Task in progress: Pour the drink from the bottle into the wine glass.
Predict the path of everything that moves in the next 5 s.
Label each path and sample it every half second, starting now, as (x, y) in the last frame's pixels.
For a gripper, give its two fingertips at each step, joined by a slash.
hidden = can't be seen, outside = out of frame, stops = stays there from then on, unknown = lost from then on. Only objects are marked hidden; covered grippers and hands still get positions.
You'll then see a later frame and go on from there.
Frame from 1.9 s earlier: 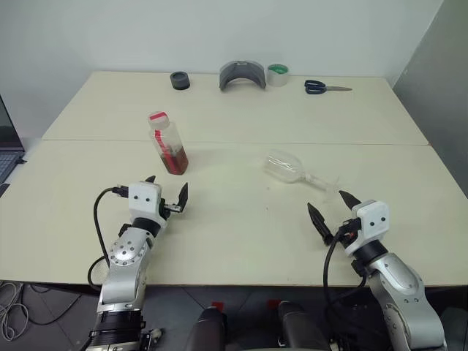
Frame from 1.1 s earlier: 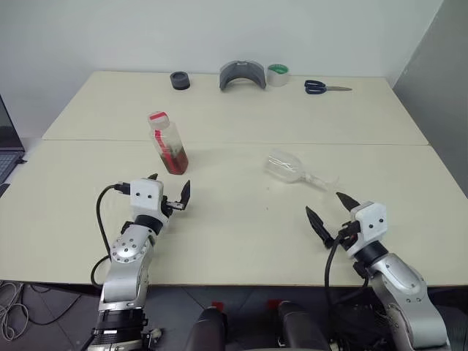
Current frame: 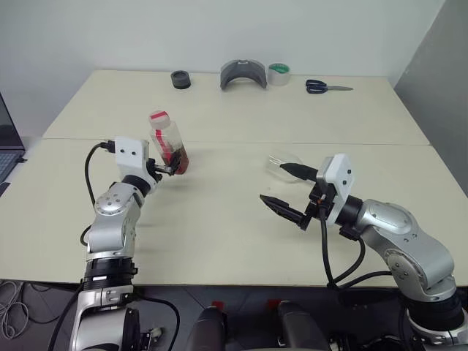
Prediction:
clear bottle with brown drink: (169, 145) (169, 145) (169, 145) (171, 145) (182, 149) (252, 175) (262, 179) (261, 179) (264, 184) (262, 182) (260, 180)
bottle cap with red stripe: (159, 119) (159, 119) (159, 119) (164, 119) (175, 124) (252, 149) (265, 154) (264, 154) (266, 160) (264, 156) (263, 154)
left gripper: (144, 146)/(180, 150) (149, 136)/(185, 140) (152, 130)/(188, 134) (157, 128)/(185, 130) (170, 130)/(195, 135) (259, 156)/(270, 170) (272, 162)/(279, 179) (272, 162)/(278, 179) (276, 167)/(282, 185) (275, 164)/(280, 181) (274, 162)/(279, 179)
right gripper: (260, 195)/(279, 165) (255, 191)/(273, 160) (252, 192)/(270, 160) (252, 192)/(269, 160) (257, 194)/(275, 162) (258, 170)/(283, 142) (244, 159)/(271, 137) (249, 156)/(265, 143) (254, 167)/(262, 149) (255, 162)/(277, 139) (249, 156)/(279, 137)

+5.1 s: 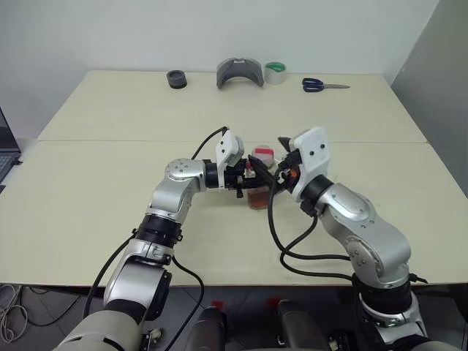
right gripper: (248, 155)/(278, 137) (247, 161)/(260, 145) (262, 168)/(274, 140) (248, 159)/(279, 139) (246, 154)/(273, 140) (242, 160)/(259, 145) (249, 170)/(265, 140) (246, 168)/(266, 138) (252, 165)/(273, 138) (255, 168)/(277, 140) (251, 167)/(273, 137)

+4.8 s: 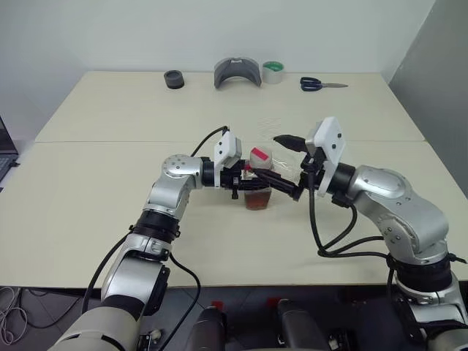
bottle cap with red stripe: (260, 156) (260, 155) (260, 155) (260, 155) (260, 156) (260, 156) (260, 156) (260, 156) (261, 156) (261, 156) (265, 147)
right gripper: (252, 169)/(273, 138) (250, 165)/(272, 136) (250, 163)/(273, 135) (253, 165)/(276, 137) (254, 165)/(276, 137) (256, 165)/(278, 137) (256, 167)/(277, 139) (254, 172)/(275, 142) (250, 170)/(270, 141) (250, 162)/(261, 146) (254, 153)/(265, 134)

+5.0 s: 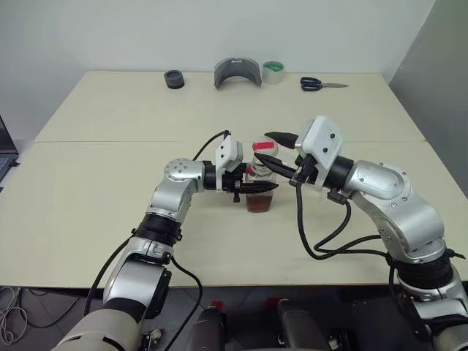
clear bottle with brown drink: (260, 184) (253, 178) (233, 167) (194, 149) (164, 141) (156, 140) stops
bottle cap with red stripe: (265, 147) (320, 168) (353, 185) (351, 191) hidden hidden hidden (352, 192) stops
left gripper: (273, 167)/(279, 186) (262, 161)/(271, 178) (236, 148)/(251, 162) (188, 131)/(209, 139) (153, 124)/(179, 128) (140, 126)/(175, 132) (153, 150)/(184, 159) (165, 174)/(193, 187) (224, 168)/(243, 192) (237, 167)/(255, 193) (241, 167)/(259, 192)
right gripper: (254, 153)/(265, 134) (310, 168)/(326, 157) (340, 173)/(365, 164) (297, 171)/(325, 152) (237, 178)/(258, 151) (227, 180)/(248, 152) (256, 184)/(279, 157) (284, 189)/(309, 162) (295, 194)/(317, 163) (301, 184)/(312, 163) (299, 177)/(306, 164)

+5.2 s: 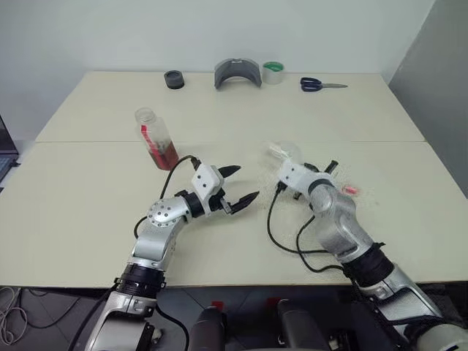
clear bottle with brown drink: (157, 140) (157, 140) (157, 140) (156, 142) (150, 145) (151, 144) (148, 145) (148, 145) (151, 144) (154, 143) (155, 142)
bottle cap with red stripe: (352, 192) (352, 192) (351, 192) (348, 192) (343, 192) (345, 192) (341, 192) (341, 192) (345, 193) stops
clear wine glass: (295, 163) (291, 135) (293, 148) (296, 162) (275, 158) (242, 148) (246, 150) (247, 149) (249, 149) stops
left gripper: (241, 167)/(260, 192) (234, 178)/(250, 200) (233, 182)/(249, 204) (233, 184)/(248, 208) (214, 176)/(233, 198) (181, 167)/(208, 186) (173, 159)/(202, 176) (183, 151)/(212, 170) (177, 157)/(207, 173) (148, 178)/(180, 186) (137, 170)/(169, 176)
right gripper: (298, 175)/(305, 164) (287, 148)/(296, 146) (287, 161)/(297, 160) (286, 174)/(297, 174) (268, 171)/(279, 169) (237, 159)/(248, 157) (234, 162)/(251, 157) (227, 167)/(255, 151) (243, 175)/(266, 161) (245, 202)/(262, 176) (238, 212)/(254, 181)

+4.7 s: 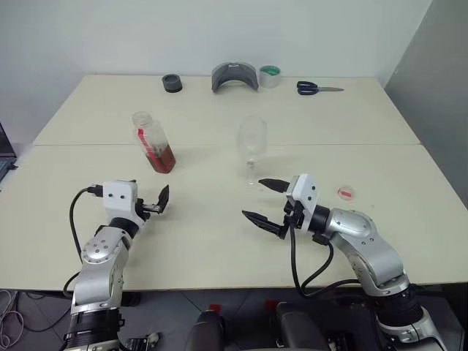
clear bottle with brown drink: (154, 143) (156, 142) (156, 141) (159, 141) (164, 140) (189, 127) (209, 112) (230, 98) (231, 96) (231, 92) (231, 89)
left gripper: (135, 180)/(168, 184) (138, 163)/(170, 171) (140, 149)/(171, 158) (144, 142)/(173, 150) (149, 140)/(174, 147) (177, 130)/(194, 129) (203, 121)/(211, 109) (228, 112)/(227, 88) (230, 108)/(229, 84) (229, 104)/(229, 80) (228, 101)/(229, 77)
right gripper: (241, 211)/(258, 181) (235, 212)/(251, 181) (232, 213)/(247, 179) (234, 207)/(250, 175) (240, 198)/(259, 167) (253, 182)/(275, 155) (263, 171)/(287, 146) (272, 159)/(298, 136) (271, 161)/(297, 138) stops

